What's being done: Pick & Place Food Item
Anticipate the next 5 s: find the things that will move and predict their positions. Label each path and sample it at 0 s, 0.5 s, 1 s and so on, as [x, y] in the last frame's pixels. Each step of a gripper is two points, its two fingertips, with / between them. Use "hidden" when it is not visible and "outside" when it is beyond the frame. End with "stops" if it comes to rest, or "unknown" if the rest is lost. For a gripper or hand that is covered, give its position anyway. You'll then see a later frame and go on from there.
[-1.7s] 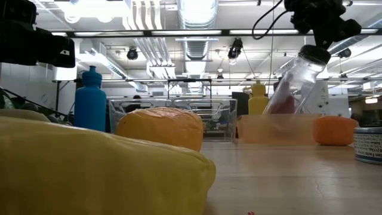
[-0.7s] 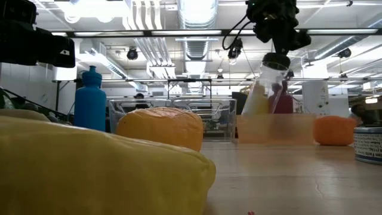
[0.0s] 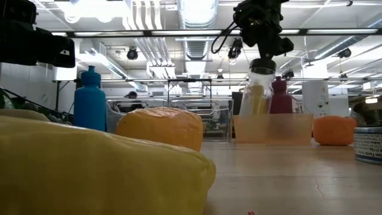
clear bottle with black cap: [257, 100] [257, 100] [257, 100] [257, 100] [257, 100] [257, 100] [255, 100] [248, 100] stops
robot's right gripper: [264, 57]/[268, 60] [264, 58]/[268, 61] [264, 58]/[268, 61] [264, 58]/[268, 61] [263, 58]/[268, 61] [262, 57]/[268, 62] [261, 56]/[269, 62] [254, 53]/[262, 59] [253, 54]/[260, 60] [256, 43]/[263, 49] [263, 16]/[267, 22]

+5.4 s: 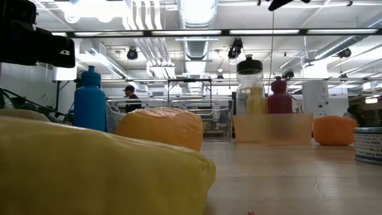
robot's left gripper: [67, 43]/[67, 43] [67, 43]/[67, 43] [67, 43]/[67, 43] [67, 43]/[67, 43] [67, 43]/[67, 43] [67, 43]/[67, 43] [69, 44]/[69, 44] [89, 52]/[89, 52] [88, 50]/[88, 50] [94, 34]/[94, 34] [106, 25]/[106, 25]
robot's right gripper: [267, 1]/[271, 10] [280, 10]/[284, 17] [291, 7]/[289, 15] [299, 10]/[296, 19] stops

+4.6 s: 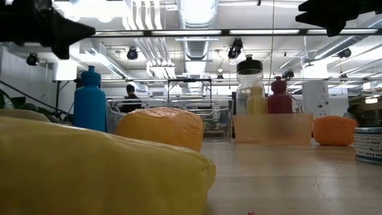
robot's left gripper: [95, 30]/[95, 30] [102, 21]/[102, 21] [78, 27]/[78, 27] [71, 43]/[81, 39] [89, 52]/[99, 46] [91, 64]/[98, 59] [89, 71]/[93, 64] [92, 72]/[94, 66] [89, 78]/[91, 73] stops

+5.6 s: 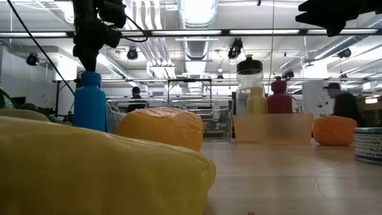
blue water bottle: [90, 106] [90, 106] [90, 106] [88, 105] [89, 95] [94, 74] [113, 63] [143, 61] [168, 63] [183, 66] [198, 68]
robot's left gripper: [91, 76]/[92, 73] [92, 76]/[93, 73] [92, 75]/[93, 73] [90, 74]/[91, 72] [92, 62]/[93, 61] [96, 43]/[98, 41] [108, 31]/[110, 29] [139, 27]/[140, 25] [162, 37]/[163, 35] [173, 37]/[174, 35] [189, 40]/[190, 38]

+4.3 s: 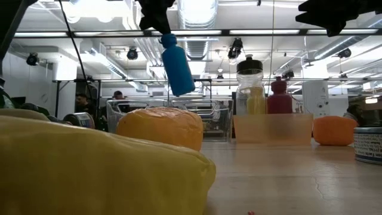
blue water bottle: [177, 65] [192, 67] [208, 69] [223, 71] [229, 74] [234, 78] [231, 76] [229, 69] [226, 61] [229, 70] [234, 88]
robot's left gripper: [167, 37]/[168, 35] [183, 37]/[184, 35] [199, 41]/[200, 39] [205, 46]/[206, 44] [210, 51]/[210, 49] [216, 56]/[216, 55] [203, 50]/[204, 49] [181, 29]/[182, 26] [194, 14]/[195, 10] [215, 39]/[216, 36] [216, 49]/[218, 45]

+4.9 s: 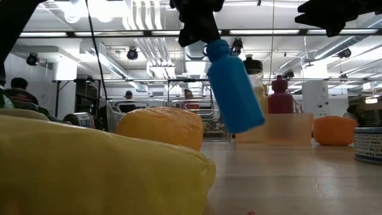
blue water bottle: [234, 87] [234, 93] [234, 98] [218, 102] [197, 117] [190, 126] [191, 127] stops
robot's left gripper: [215, 46]/[217, 42] [215, 56]/[217, 53] [213, 58]/[216, 53] [214, 58]/[217, 52] [205, 48]/[207, 44] [193, 69]/[199, 61] [173, 82]/[180, 74] [154, 110]/[160, 106] [142, 107]/[146, 105] [140, 121]/[143, 121] [144, 124]/[147, 126]

